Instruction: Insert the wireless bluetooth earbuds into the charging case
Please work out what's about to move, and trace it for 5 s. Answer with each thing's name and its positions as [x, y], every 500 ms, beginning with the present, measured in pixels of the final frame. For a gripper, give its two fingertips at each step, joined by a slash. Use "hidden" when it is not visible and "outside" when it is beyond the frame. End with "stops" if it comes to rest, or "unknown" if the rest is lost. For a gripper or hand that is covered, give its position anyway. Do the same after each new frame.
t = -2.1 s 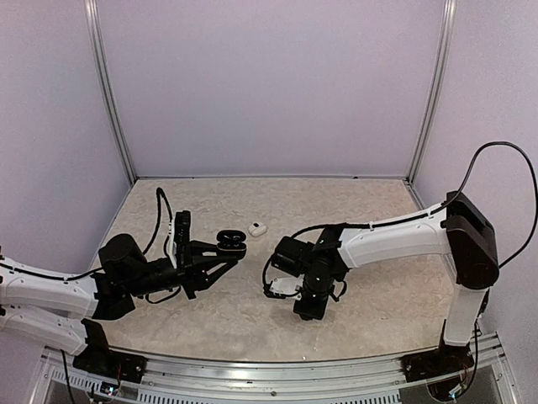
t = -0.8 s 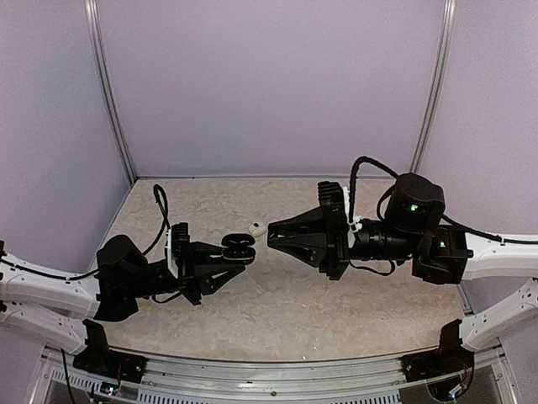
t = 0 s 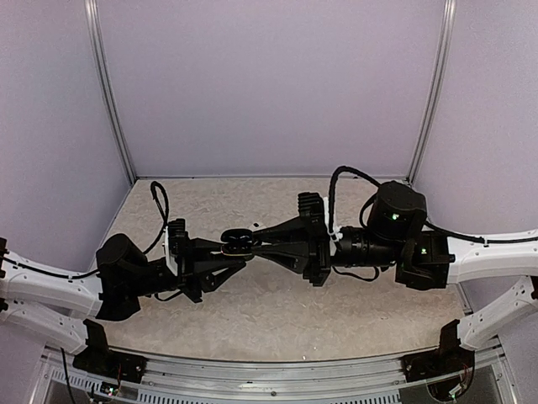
black earbud: [253, 242] [245, 242] [245, 242] [243, 239] [243, 238] [243, 238] [243, 240] [244, 241] [246, 243] stops
robot's right gripper: [253, 250]/[254, 239] [248, 248]/[249, 239] [248, 247]/[249, 238] [247, 246]/[250, 234] [245, 250]/[249, 235] [244, 257]/[249, 236] [254, 261]/[258, 238] [259, 257]/[264, 233] [252, 252]/[259, 226] [246, 251]/[254, 227] [249, 263]/[254, 232]

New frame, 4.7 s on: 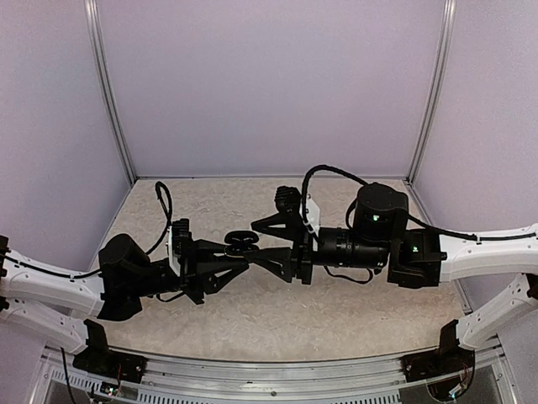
black charging case: [242, 245] [242, 245] [242, 240] [236, 235] [233, 235] [232, 236] [230, 236] stops
black earbud: [248, 244] [248, 244] [248, 238] [242, 232] [239, 232] [238, 233] [236, 233] [235, 232] stops
robot's left gripper: [245, 252]/[246, 263] [245, 251]/[246, 262] [245, 248]/[247, 258] [239, 240]/[242, 249] [235, 241]/[238, 250] [234, 242]/[237, 251] [233, 243]/[236, 251] [233, 242]/[236, 251] [230, 239]/[233, 248] stops
robot's right gripper: [245, 255]/[253, 227] [256, 256]/[261, 222] [287, 213]/[299, 194] [303, 239]/[317, 230] [297, 250]/[309, 242] [298, 250]/[303, 247] [299, 261]/[303, 258] [300, 244]/[309, 237] [300, 251]/[309, 242] [290, 249]/[297, 240] [287, 248]/[291, 243]

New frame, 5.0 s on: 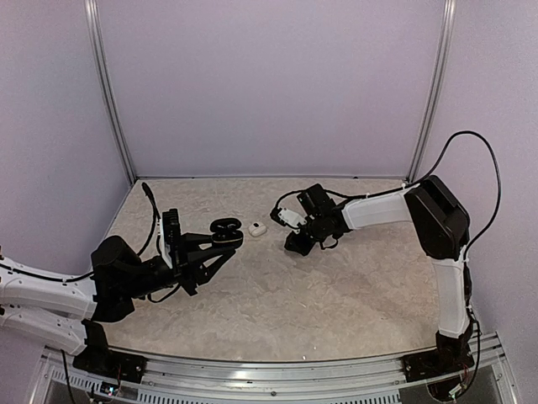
black charging case: [227, 233] [225, 231] [226, 232] [225, 234] [224, 235] [223, 235] [222, 235] [224, 233] [232, 234] [238, 240] [242, 247]
robot's left gripper: [229, 239]/[232, 247] [228, 238]/[231, 246] [229, 239]/[232, 248] [229, 240]/[232, 249] [226, 239]/[229, 248] [226, 242]/[228, 251] [225, 242]/[228, 250] [227, 240]/[230, 248] [233, 240]/[236, 248] [244, 246]/[247, 256] [247, 253]/[248, 264]
robot's right gripper: [287, 248]/[291, 243] [300, 270]/[303, 267] [298, 322]/[301, 318] [304, 332]/[309, 323] [306, 331]/[310, 323] [309, 330]/[312, 321] [308, 326]/[309, 321] [287, 272]/[290, 268] [278, 221]/[281, 216] [240, 240]/[242, 233] [231, 246]/[232, 239]

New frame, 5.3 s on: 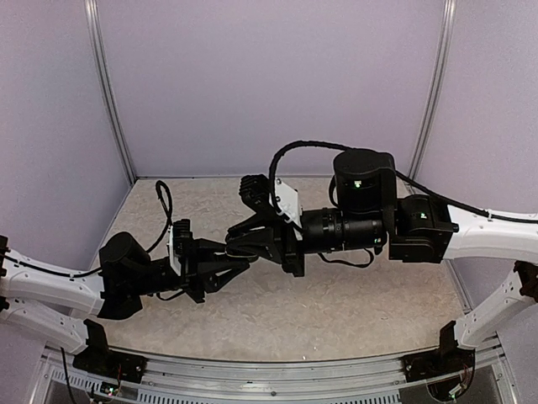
black charging case: [241, 247] [238, 232] [232, 215] [231, 213] [232, 212] [233, 212] [234, 214] [238, 221] [239, 222] stops
robot's left gripper: [246, 251]/[247, 262] [243, 238]/[246, 247] [236, 221]/[241, 229] [233, 219]/[239, 226] [236, 220]/[243, 228] [236, 220]/[242, 227] [238, 222]/[244, 229] [242, 227]/[248, 235] stops
robot's right gripper: [229, 243]/[230, 236] [226, 225]/[229, 219] [230, 208]/[234, 203] [225, 213]/[228, 209] [224, 213]/[228, 210] [224, 215]/[229, 211] [224, 215]/[230, 210] [222, 220]/[231, 214] [219, 224]/[231, 214] [217, 227]/[230, 214] [223, 215]/[237, 200]

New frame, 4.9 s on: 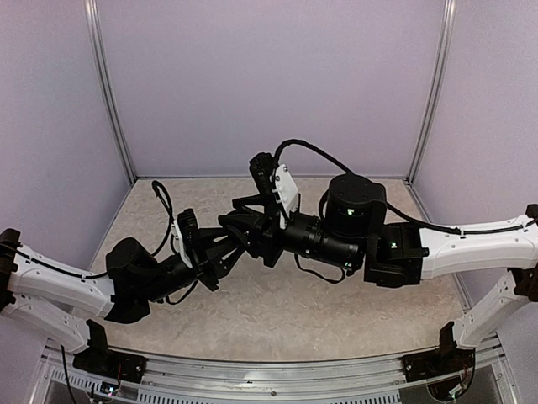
black charging case: [241, 223] [244, 222] [246, 221] [247, 221] [247, 220] [247, 220] [246, 222] [245, 229] [250, 243] [253, 247] [258, 246]
robot's left gripper: [244, 230]/[249, 239] [244, 229]/[249, 238] [248, 227]/[253, 235] [249, 227]/[254, 236] [249, 228]/[254, 236] [250, 228]/[255, 237] [249, 227]/[253, 235] [248, 238]/[250, 248] [253, 250]/[255, 260] [256, 248]/[258, 258] [260, 251]/[260, 258]
robot's right gripper: [220, 219]/[234, 204] [228, 218]/[262, 181] [231, 231]/[263, 191] [231, 224]/[266, 188] [240, 225]/[275, 192] [251, 221]/[287, 190] [254, 230]/[282, 189] [257, 266]/[268, 213] [260, 279]/[263, 231] [265, 285]/[263, 237] [282, 277]/[286, 227]

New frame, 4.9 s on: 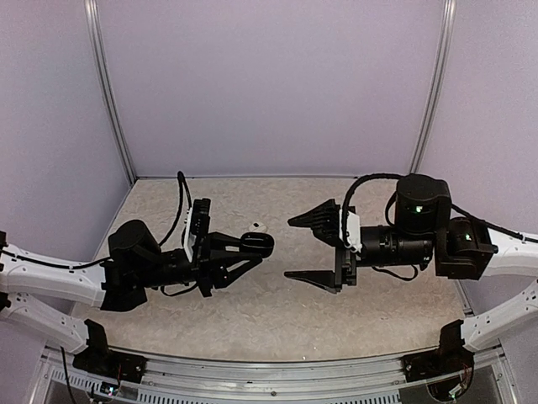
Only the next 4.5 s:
black charging case: [257, 245] [261, 249] [264, 251] hidden hidden hidden hidden [278, 229] stops
robot's left gripper: [259, 248]/[260, 256] [263, 257]/[262, 263] [267, 260]/[266, 266] [266, 255]/[267, 262] [219, 213]/[232, 221] [192, 214]/[212, 211] [189, 217]/[211, 213] [188, 219]/[210, 214] [190, 212]/[213, 206] [180, 202]/[207, 194]
robot's right gripper: [286, 275]/[289, 224] [270, 275]/[276, 232] [262, 275]/[266, 241] [263, 262]/[267, 237] [293, 225]/[302, 206] [283, 241]/[291, 231] [275, 233]/[283, 226] [277, 235]/[285, 228] [276, 237]/[293, 224] [304, 197]/[330, 182]

